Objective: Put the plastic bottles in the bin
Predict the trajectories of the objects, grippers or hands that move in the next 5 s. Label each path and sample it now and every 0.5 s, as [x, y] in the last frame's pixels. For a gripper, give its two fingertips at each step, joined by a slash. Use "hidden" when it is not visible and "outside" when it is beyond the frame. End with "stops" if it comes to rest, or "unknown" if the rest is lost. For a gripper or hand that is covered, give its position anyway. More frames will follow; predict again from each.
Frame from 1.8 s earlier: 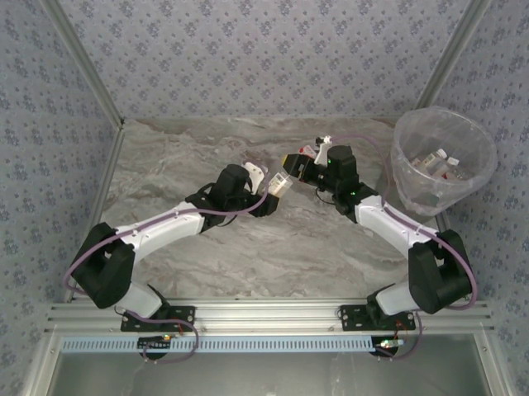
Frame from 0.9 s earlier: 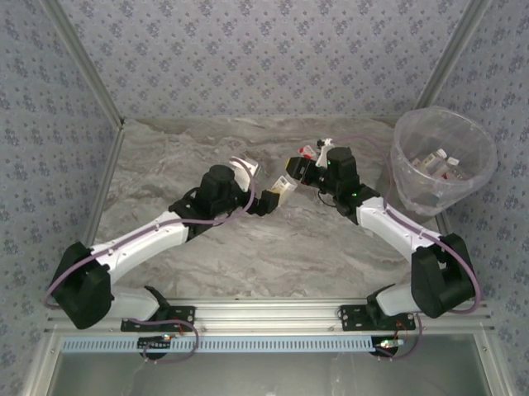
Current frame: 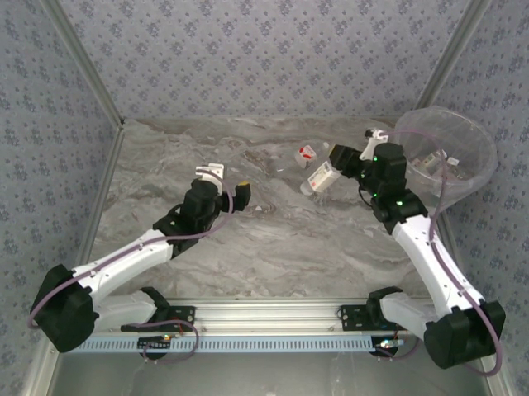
small bottle with white and yellow label: [323, 177] [384, 151] [431, 144] [424, 150] [417, 156] [412, 157] hidden hidden [412, 155] stops
robot's left gripper: [214, 180]/[244, 183] [209, 179]/[239, 181] [208, 179]/[237, 181] [208, 182]/[237, 182] [207, 183]/[236, 183] [207, 184]/[236, 184] [206, 184]/[234, 183] [203, 186]/[232, 184] [201, 187]/[230, 184] [193, 189]/[222, 186] [188, 192]/[217, 187]
robot's right gripper: [335, 148]/[347, 151] [402, 124]/[417, 130] [456, 118]/[472, 129] [481, 116]/[494, 129] [452, 117]/[468, 134] [446, 123]/[466, 144] [408, 106]/[433, 124] [341, 107]/[368, 115] [308, 134]/[333, 146] [294, 144]/[314, 161] [295, 153]/[314, 166]

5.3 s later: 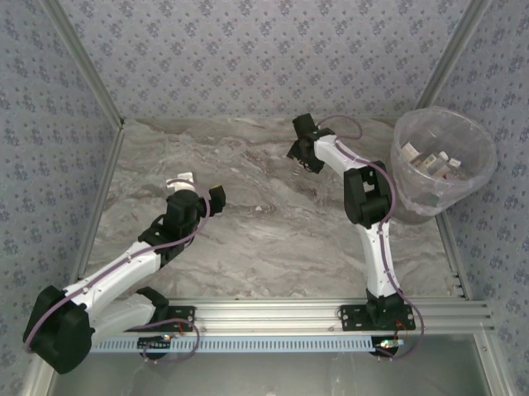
large clear bottle with red label: [304, 159] [306, 159] [309, 155] [320, 142] [350, 124] [425, 125] [467, 126] hidden [446, 153] stops
robot's left gripper: [188, 192]/[216, 187] [188, 193]/[216, 188] [188, 194]/[216, 188] [220, 186]/[246, 189] [248, 182]/[271, 193] [247, 181]/[270, 192] [244, 180]/[268, 192] [235, 179]/[261, 190] [189, 172]/[219, 170] [130, 195]/[160, 180] [125, 204]/[154, 191]
robot's right gripper: [297, 156]/[313, 166] [297, 160]/[313, 168] [302, 162]/[315, 167] [309, 141]/[323, 146] [333, 122]/[350, 126] [413, 120]/[431, 128] [457, 124]/[476, 135] [449, 129]/[483, 147] [395, 116]/[432, 124] [332, 153]/[360, 146] [330, 185]/[356, 180]

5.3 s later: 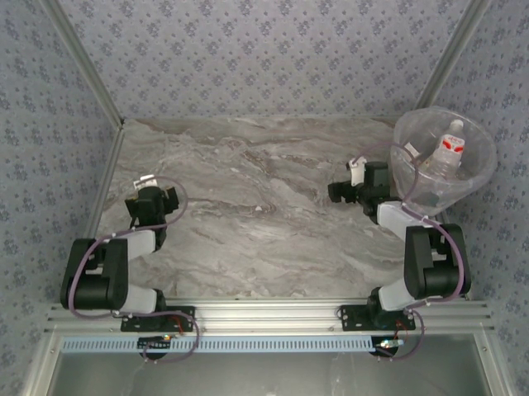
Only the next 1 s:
robot's right gripper: [333, 186]/[360, 181] [344, 191]/[370, 188] [349, 189]/[377, 189]

